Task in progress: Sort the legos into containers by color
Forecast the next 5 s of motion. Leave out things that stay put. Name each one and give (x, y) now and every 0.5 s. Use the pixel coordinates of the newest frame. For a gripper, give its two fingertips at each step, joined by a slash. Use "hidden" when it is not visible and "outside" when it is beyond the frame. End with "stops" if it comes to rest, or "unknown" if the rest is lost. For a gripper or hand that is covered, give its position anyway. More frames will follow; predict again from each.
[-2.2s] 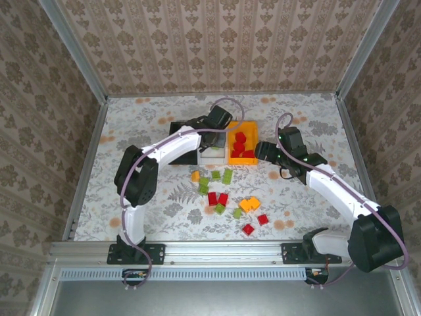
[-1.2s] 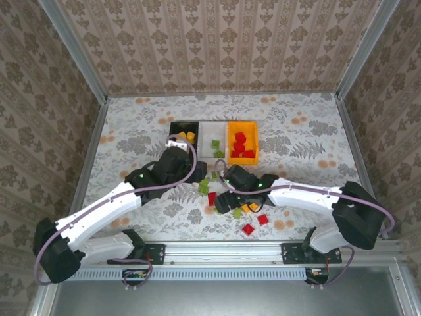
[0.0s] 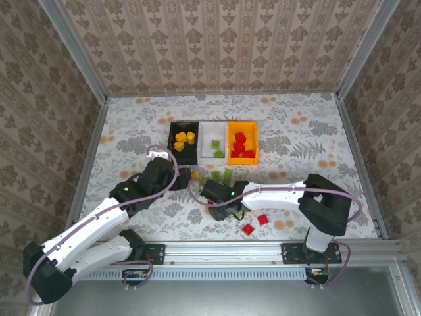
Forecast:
robot's left gripper: (161, 172)/(185, 171) (162, 176)/(186, 175) (168, 179)/(191, 178) (187, 172)/(209, 177) (221, 169)/(236, 176) (228, 169)/(241, 177) (232, 177)/(244, 183) (238, 179)/(251, 186) (234, 179)/(247, 187) (236, 181)/(242, 185) (235, 179)/(241, 183)
robot's right gripper: (216, 212)/(221, 207) (209, 160)/(215, 157) (205, 143)/(218, 141) (218, 141)/(237, 140) (253, 154)/(272, 157) (270, 153)/(289, 158) (276, 151)/(296, 157) (277, 151)/(297, 157) (282, 151)/(301, 158) (284, 151)/(304, 158) (285, 150)/(305, 158)

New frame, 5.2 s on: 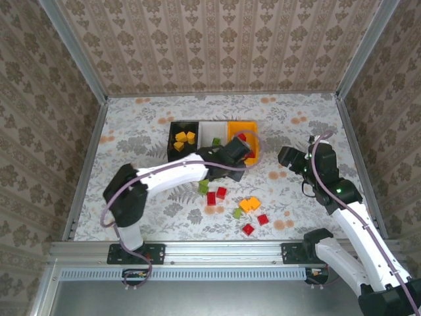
red brick: (221, 193) (221, 193) (221, 193) (221, 193) (222, 193) (222, 194) hidden hidden (247, 147) stops
robot's left gripper: (234, 166)/(239, 169) (211, 138)/(218, 139) (205, 134)/(227, 137) (175, 161)/(199, 161) (168, 172)/(191, 170) (166, 171)/(189, 169) (168, 173)/(191, 171) (176, 177)/(199, 177) (216, 177)/(235, 188) (248, 187)/(259, 202) (252, 195)/(260, 208)
robot's right gripper: (284, 151)/(304, 158) (279, 153)/(298, 160) (263, 161)/(282, 165) (222, 186)/(239, 182) (214, 190)/(227, 185) (222, 188)/(229, 186) (236, 148)/(244, 148) (235, 133)/(250, 134) (246, 140)/(266, 142) (271, 151)/(290, 158) (274, 151)/(292, 158)

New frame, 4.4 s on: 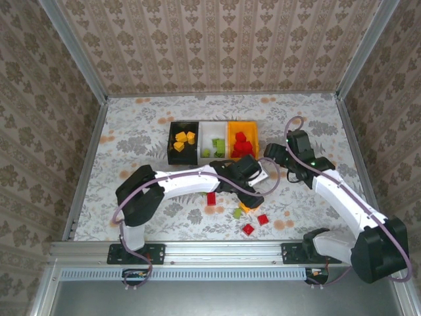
robot's left gripper: (246, 185)/(258, 200) (252, 195)/(260, 208) (253, 198)/(258, 206) (236, 171)/(243, 178) (178, 143)/(187, 142) (174, 139)/(196, 136) (172, 162)/(195, 160) (167, 179)/(189, 175) (166, 178)/(188, 174) (163, 178)/(186, 174) (154, 181)/(176, 175)
robot's right gripper: (269, 151)/(288, 157) (274, 151)/(292, 159) (276, 150)/(294, 157) (275, 150)/(293, 157) (272, 150)/(290, 158) (265, 155)/(283, 160) (238, 194)/(256, 191) (236, 202)/(249, 198) (238, 204)/(247, 202) (236, 186)/(243, 184) (187, 145)/(193, 143)

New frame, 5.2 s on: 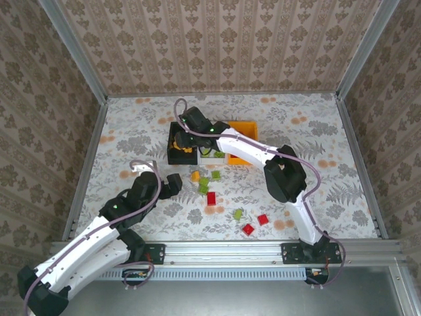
red brick: (211, 198) hidden hidden hidden hidden (243, 138) hidden (248, 136) stops
green square brick: (204, 181) hidden hidden (206, 169) hidden (207, 169) stops
green square brick: (203, 189) hidden hidden hidden hidden (218, 185) stops
robot's left gripper: (153, 182)/(176, 177) (161, 181)/(184, 178) (201, 191)/(218, 196) (209, 197)/(219, 201) (222, 184)/(228, 186) (232, 133)/(239, 134) (234, 125)/(251, 128) (221, 138)/(244, 144) (202, 163)/(224, 167) (194, 168)/(217, 171) (188, 174)/(210, 177)
robot's right gripper: (180, 140)/(188, 138) (186, 137)/(202, 134) (230, 151)/(247, 151) (244, 144)/(262, 146) (251, 146)/(269, 148) (256, 149)/(273, 152) (256, 154)/(275, 158) (255, 194)/(272, 195) (254, 219)/(270, 218) (261, 221)/(269, 220) (246, 170)/(252, 170)

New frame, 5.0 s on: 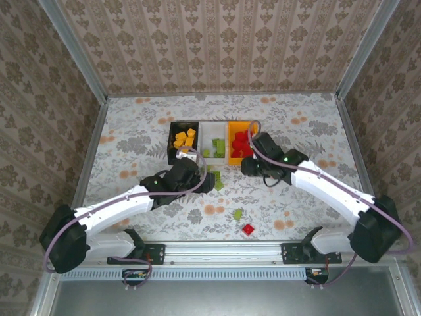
small green brick: (238, 214) (238, 214) (238, 214) hidden hidden hidden hidden hidden hidden hidden (207, 140)
robot's left gripper: (187, 175)/(210, 177) (187, 179)/(210, 182) (210, 182)/(230, 190) (231, 205)/(242, 215) (234, 211)/(239, 216) (207, 175)/(212, 177) (188, 138)/(193, 139) (204, 126)/(210, 127) (206, 130)/(221, 131) (172, 145)/(195, 143) (154, 171)/(177, 166)
robot's right gripper: (245, 167)/(252, 167) (236, 136)/(244, 137) (235, 136)/(251, 138) (252, 140)/(269, 145) (259, 134)/(276, 140) (258, 136)/(274, 142) (258, 142)/(275, 148) (258, 146)/(274, 151) (237, 167)/(253, 167) (211, 181)/(227, 176) (213, 186)/(222, 182)

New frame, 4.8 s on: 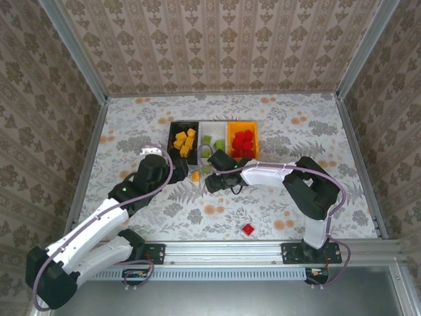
small orange brick: (195, 176) (195, 176) (195, 176) (195, 176) hidden hidden (219, 187) (244, 205) (244, 205) hidden hidden
robot's left gripper: (159, 166)/(182, 163) (151, 171)/(174, 165) (156, 175)/(179, 170) (166, 177)/(188, 175) (188, 170)/(203, 172) (194, 173)/(199, 174) (194, 173)/(196, 174) (204, 175)/(224, 183) (237, 188)/(254, 200) (237, 198)/(247, 206) (235, 200)/(242, 205)
robot's right gripper: (211, 185)/(224, 180) (213, 185)/(219, 182) (207, 141)/(214, 139) (204, 139)/(220, 137) (215, 141)/(233, 140) (221, 139)/(239, 139) (226, 139)/(244, 140) (234, 147)/(252, 148) (257, 147)/(276, 152) (266, 144)/(284, 150) (265, 145)/(284, 150)

